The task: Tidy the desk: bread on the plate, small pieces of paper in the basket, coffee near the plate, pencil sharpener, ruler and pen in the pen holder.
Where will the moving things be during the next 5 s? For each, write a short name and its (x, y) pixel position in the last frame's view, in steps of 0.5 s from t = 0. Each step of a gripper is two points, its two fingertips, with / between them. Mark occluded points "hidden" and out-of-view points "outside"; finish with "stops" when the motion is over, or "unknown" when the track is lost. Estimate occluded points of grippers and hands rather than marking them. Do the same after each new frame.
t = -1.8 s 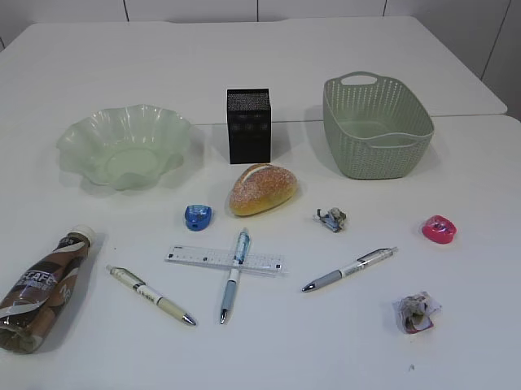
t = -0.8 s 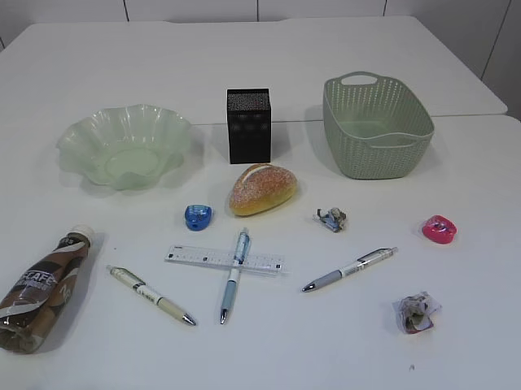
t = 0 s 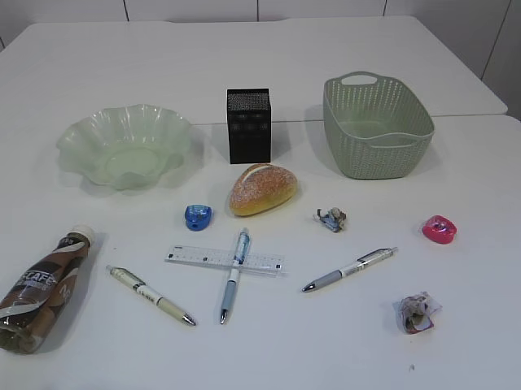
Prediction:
robot's left gripper: outside outside outside outside (129, 83)/(170, 107) (190, 102)/(225, 122) (234, 155)/(267, 170) (245, 159)/(278, 173) (251, 169)/(283, 183) (258, 179)/(288, 191) (258, 186)/(275, 194)
robot's right gripper: outside outside outside outside/(287, 84) outside outside stops

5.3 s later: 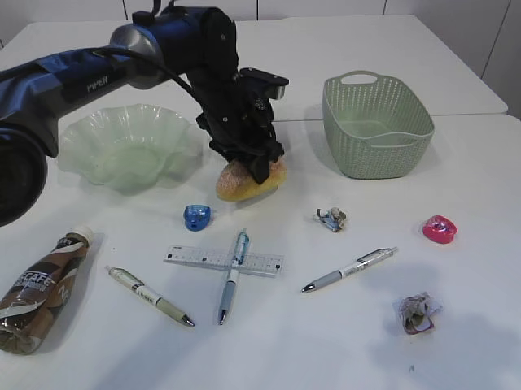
sugared bread roll: (251, 177) (252, 126) (180, 69) (110, 75) (114, 99) (120, 123) (126, 148) (125, 143) (128, 146) (133, 155) (135, 156)
robot's left gripper: (251, 169)/(266, 176) (247, 119)/(266, 123) (179, 60)/(199, 63) (100, 66)/(120, 67) (115, 127)/(134, 127) (120, 145)/(138, 145) (119, 145)/(140, 145) (115, 144)/(146, 143) (106, 131)/(140, 129) (105, 131)/(141, 129) (79, 87)/(117, 81)

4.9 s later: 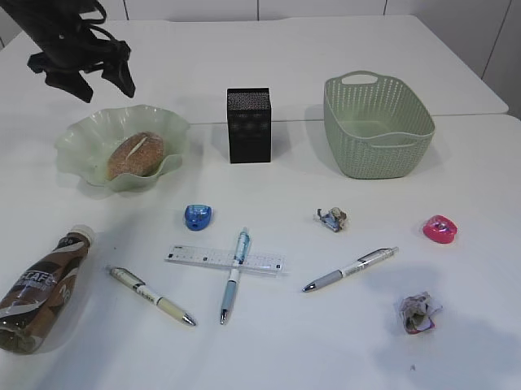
robot's left gripper: (91, 95)/(128, 90) (26, 50)/(66, 47) outside outside outside stops
robot's right gripper: outside outside outside (487, 314)/outside (445, 307)/(493, 305) (432, 283)/(474, 276) (422, 295)/(457, 280) (403, 303)/(429, 278) (407, 318)/(431, 291) (407, 324)/(429, 301) (410, 321)/(426, 303)

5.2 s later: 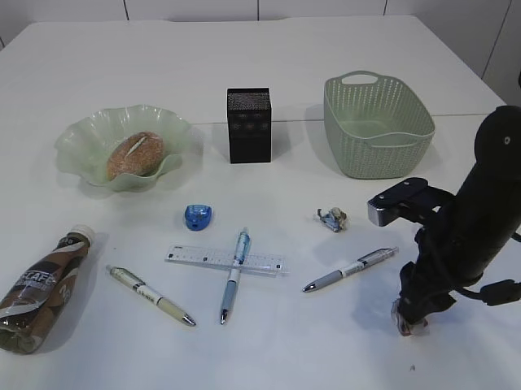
larger crumpled paper with red edge: (411, 315) (410, 316) (409, 317) (411, 323) (413, 330) (394, 249) (382, 128) (382, 60) (373, 97) (384, 116) (376, 120)
robot's right gripper: (408, 321)/(426, 303) (394, 319)/(420, 299) (394, 321)/(419, 301) (394, 332)/(418, 313) (406, 332)/(408, 330) (386, 265)/(389, 264) (375, 105)/(378, 105) (382, 59)/(385, 58) (371, 93)/(373, 92) (385, 119)/(387, 118) (376, 119)/(385, 118)

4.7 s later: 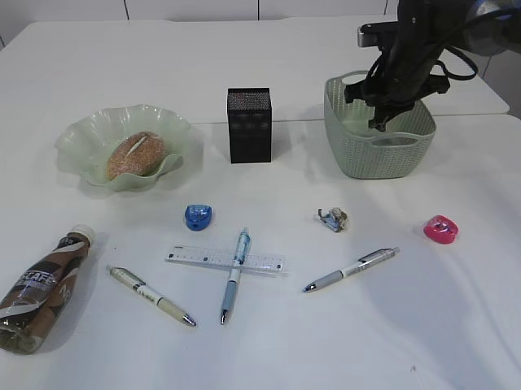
robot's right gripper: (381, 119)/(384, 118) (364, 120)/(392, 117) (366, 101)/(401, 98) (364, 81)/(401, 82) (355, 117)/(394, 116) (317, 172)/(354, 167) (318, 211)/(353, 204) (320, 228)/(354, 220) (318, 225)/(351, 218) (319, 227)/(346, 221) (327, 222)/(338, 220)

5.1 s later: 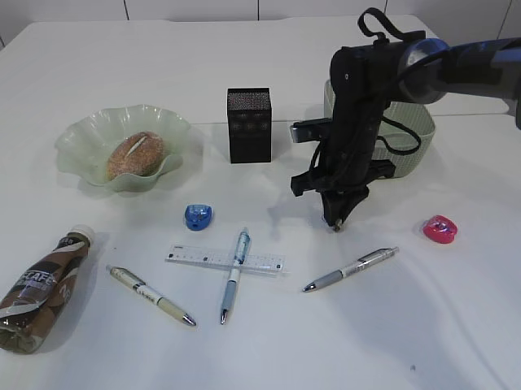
small bluish crumpled paper: (334, 220) (325, 195) (316, 144) (322, 105) (365, 99) (396, 95) hidden hidden hidden hidden hidden
robot's right gripper: (328, 222)/(337, 220) (324, 199)/(327, 198) (301, 150)/(304, 150) (325, 104)/(328, 104) (389, 95)/(392, 95) (396, 94)/(399, 94) (384, 99)/(411, 97) (378, 104)/(416, 101) (393, 61)/(435, 59) (441, 49)/(491, 47) (505, 122)/outside

